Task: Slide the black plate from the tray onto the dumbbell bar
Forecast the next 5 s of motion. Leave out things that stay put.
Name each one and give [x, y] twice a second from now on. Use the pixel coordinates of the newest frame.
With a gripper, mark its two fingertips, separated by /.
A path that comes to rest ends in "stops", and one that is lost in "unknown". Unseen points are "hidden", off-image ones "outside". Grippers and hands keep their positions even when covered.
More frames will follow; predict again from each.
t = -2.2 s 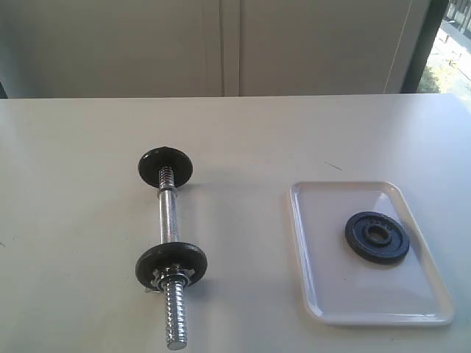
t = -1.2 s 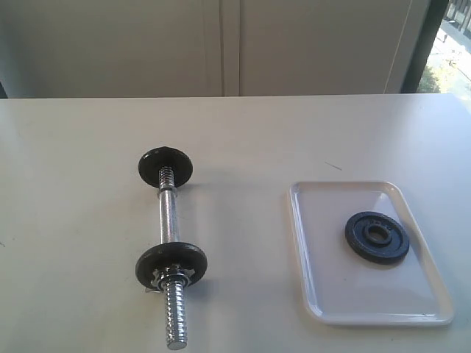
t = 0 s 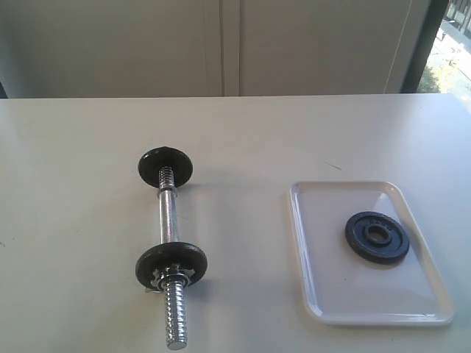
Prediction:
robot's left gripper: outside outside outside outside outside [74, 174]/[77, 174] [199, 160]/[202, 161] [141, 176]/[145, 176] [148, 202]/[186, 194] [157, 217]/[194, 207] [165, 226]/[187, 221]

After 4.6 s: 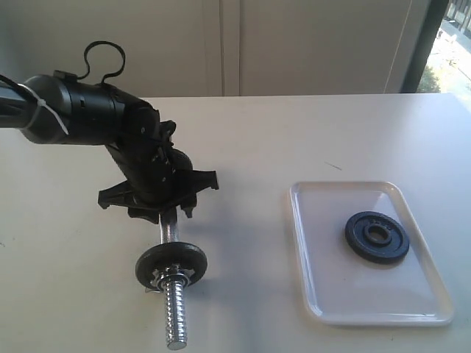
chrome dumbbell bar with plates: [170, 232] [169, 233] [171, 234] [173, 235] [179, 237] [183, 238] [192, 248] [196, 252] stops
robot's left gripper: [158, 220]/[194, 210] [165, 226]/[187, 221] [163, 226]/[185, 225] [177, 220]/[199, 223] [191, 218]/[212, 225] [195, 219]/[216, 226] [212, 231]/[231, 241] stops

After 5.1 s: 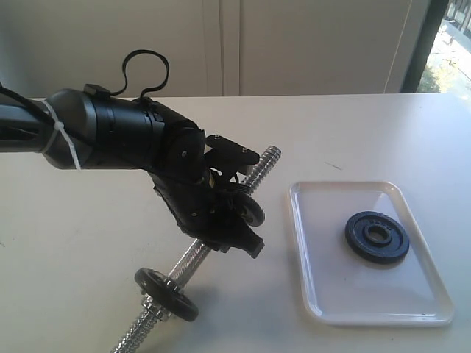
robot's right gripper: outside outside [375, 177]/[375, 177] [374, 192]/[374, 192] [357, 198]/[387, 189] [341, 201]/[401, 186] [349, 212]/[414, 201] [346, 235]/[409, 226] [345, 251]/[405, 241] stops

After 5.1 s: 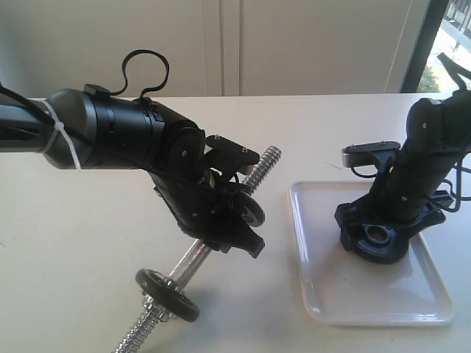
black weight plate: [377, 237] [377, 236] [366, 190] [350, 145] [309, 137] [306, 128] [298, 133] [282, 135] [283, 138] [294, 140] [304, 137]
robot's right gripper: [348, 251]/[404, 242] [348, 250]/[405, 242] [340, 198]/[399, 193] [316, 147]/[372, 145] [279, 132]/[324, 134] [292, 104]/[318, 131] [283, 113]/[304, 145] [260, 118]/[281, 149] [250, 120]/[273, 151] [279, 118]/[301, 153] [285, 118]/[310, 156]

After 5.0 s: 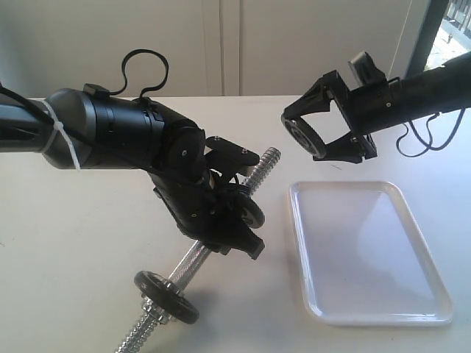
chrome dumbbell bar with plates: [197, 254] [197, 254] [197, 254] [197, 254] [197, 254] [197, 254] [199, 254] [201, 250] [206, 246] stops
black weight plate: [304, 137] [290, 142] [279, 146] [277, 148] [279, 152] [276, 155] [274, 155] [271, 155] [266, 163] stops
robot's left gripper: [214, 235]/[234, 246] [214, 235]/[234, 246] [214, 235]/[234, 246] [214, 235]/[234, 246] [214, 235]/[234, 245] [214, 235]/[234, 245] [216, 233]/[236, 243] [217, 232]/[237, 242] [225, 223]/[245, 232] stops
robot's right gripper: [285, 118]/[310, 156] [269, 125]/[297, 162] [260, 127]/[289, 165] [256, 133]/[289, 167] [257, 137]/[291, 170] [247, 141]/[282, 173] [247, 141]/[283, 172] [243, 136]/[276, 171] [239, 147]/[271, 184] stops

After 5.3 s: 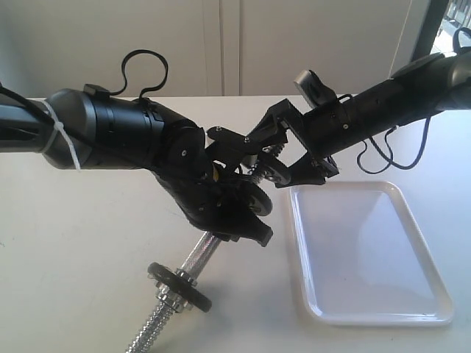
chrome dumbbell bar with plates: [206, 246] [206, 246] [206, 246] [206, 248] [203, 252] [203, 251] [205, 249] [208, 251] [207, 253] stops
black weight plate: [267, 163] [267, 163] [266, 163] [265, 170] [253, 193] [253, 192] [255, 190] [255, 192] [250, 197] [244, 200] [240, 199]
robot's left gripper: [225, 223]/[246, 232] [226, 223]/[246, 232] [226, 223]/[246, 232] [226, 223]/[246, 232] [223, 227]/[243, 236] [223, 227]/[243, 236] [226, 225]/[246, 234] [227, 226]/[247, 234] [225, 228]/[246, 233] [222, 234]/[243, 238] [223, 234]/[244, 236]
robot's right gripper: [239, 151]/[271, 182] [239, 150]/[270, 181] [237, 147]/[270, 180] [240, 145]/[272, 178] [247, 129]/[276, 166] [257, 136]/[276, 160] [284, 144]/[293, 155] [290, 143]/[293, 147] [290, 142]/[290, 142] stops

